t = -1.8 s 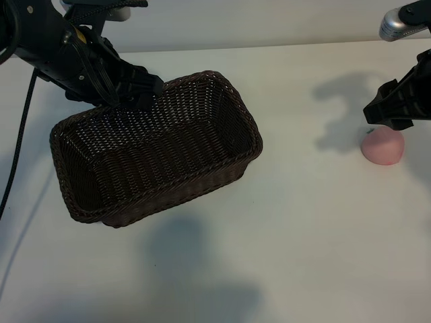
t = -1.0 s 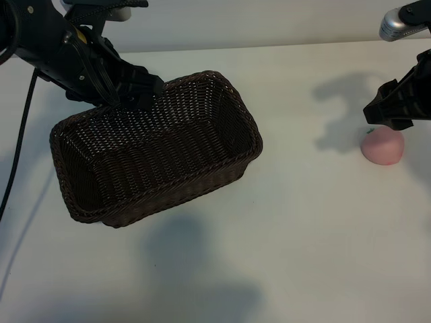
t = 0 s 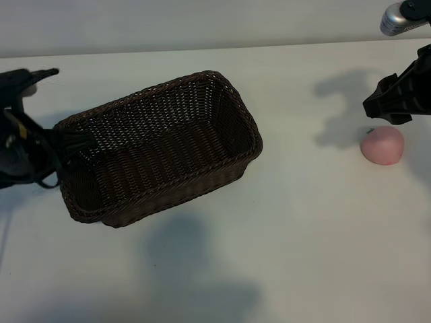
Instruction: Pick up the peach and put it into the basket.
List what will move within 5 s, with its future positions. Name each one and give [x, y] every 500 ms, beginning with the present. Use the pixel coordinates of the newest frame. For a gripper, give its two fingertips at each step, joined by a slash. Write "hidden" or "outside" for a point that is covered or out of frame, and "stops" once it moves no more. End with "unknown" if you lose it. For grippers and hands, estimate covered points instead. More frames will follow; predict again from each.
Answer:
dark brown wicker basket: [156, 149] [160, 148] [163, 146] [167, 145] [183, 143] [192, 98] [213, 99] [234, 101] [244, 114] stops
left gripper: [82, 168]/[61, 179] [90, 171]/[66, 183] [98, 175]/[71, 187] [105, 178]/[78, 189] [114, 175]/[98, 180] [124, 141]/[112, 145] [143, 129]/[130, 132] [162, 118]/[149, 120] [173, 124]/[159, 126] [176, 117]/[151, 123] [178, 109]/[143, 120]

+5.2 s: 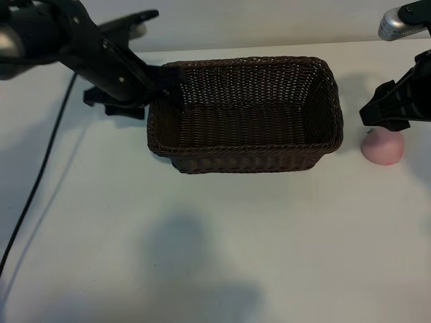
pink peach: [383, 145] [383, 145] [383, 145] [383, 145] [383, 145] [383, 145] [383, 145] [383, 145] [386, 145] [396, 131] [387, 82]
left gripper: [179, 106]/[141, 118] [112, 82]/[81, 85] [40, 71]/[24, 67] outside outside outside outside outside outside outside outside
right gripper: [390, 130]/[397, 131] [390, 132]/[398, 132] [391, 133]/[398, 134] [391, 135]/[399, 135] [391, 135]/[399, 136] [391, 135]/[399, 136] [376, 126]/[395, 129] [369, 134]/[402, 136] [374, 142]/[403, 144] [386, 122]/[403, 129] [379, 69]/[392, 79]

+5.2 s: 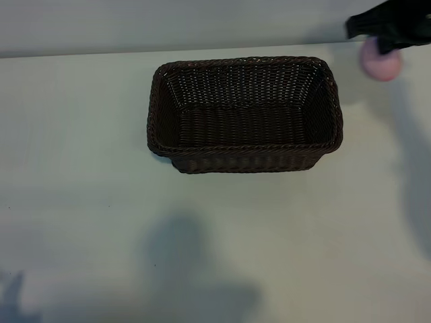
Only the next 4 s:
pink peach: [381, 59] [295, 93] [260, 117] [255, 127] [252, 133] stops
right gripper: [372, 45]/[385, 55] [287, 79]/[300, 88] [251, 108]/[267, 114] [242, 103]/[273, 102] [328, 55]/[369, 50] outside outside outside outside

